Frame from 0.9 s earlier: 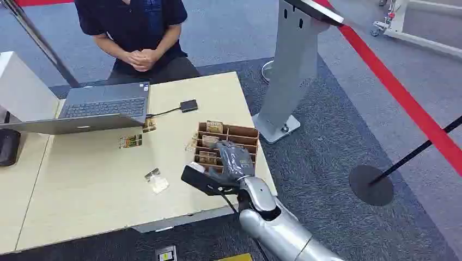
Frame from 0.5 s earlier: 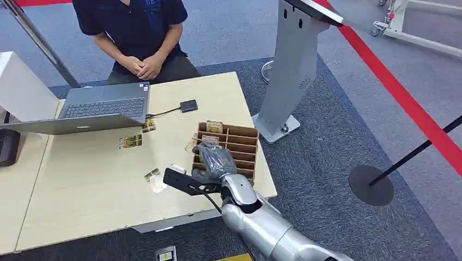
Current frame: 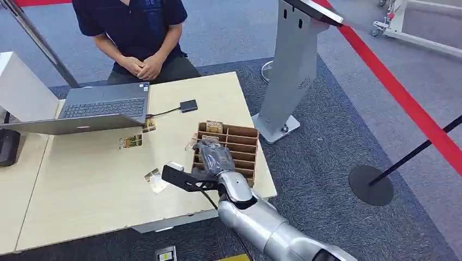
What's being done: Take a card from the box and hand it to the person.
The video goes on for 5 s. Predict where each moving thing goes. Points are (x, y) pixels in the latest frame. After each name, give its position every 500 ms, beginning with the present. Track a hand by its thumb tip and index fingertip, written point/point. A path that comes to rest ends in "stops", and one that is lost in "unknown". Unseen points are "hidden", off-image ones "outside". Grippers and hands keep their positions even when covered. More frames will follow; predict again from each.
five-fingered robot hand: (193, 170)/(193, 147) (201, 167)/(202, 140) (205, 164)/(204, 141) (206, 164)/(204, 143) (203, 163)/(200, 150) (202, 162)/(198, 151) (201, 162)/(197, 151) (201, 162)/(199, 152) (201, 159)/(200, 150) (200, 152)/(199, 143) (198, 145)/(198, 136)

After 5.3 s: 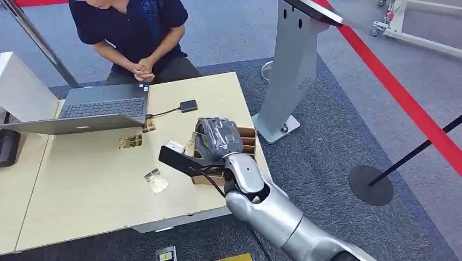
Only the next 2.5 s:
yellow printed card: (203, 139) hidden hidden hidden (174, 133) (174, 133)
five-fingered robot hand: (197, 141)/(197, 131) (186, 131)/(185, 118) (179, 126)/(177, 102) (181, 133)/(180, 93) (190, 151)/(197, 115) (198, 167)/(214, 145)
human hand on the left: (144, 69)/(149, 76) (143, 71)/(147, 78) (142, 73)/(145, 80) (133, 74)/(131, 83) (119, 77)/(113, 87) (120, 79)/(113, 90)
human hand on the right: (138, 66)/(136, 74) (138, 69)/(135, 76) (139, 72)/(136, 79) (146, 75)/(144, 81) (154, 78)/(151, 84) (154, 78)/(150, 84)

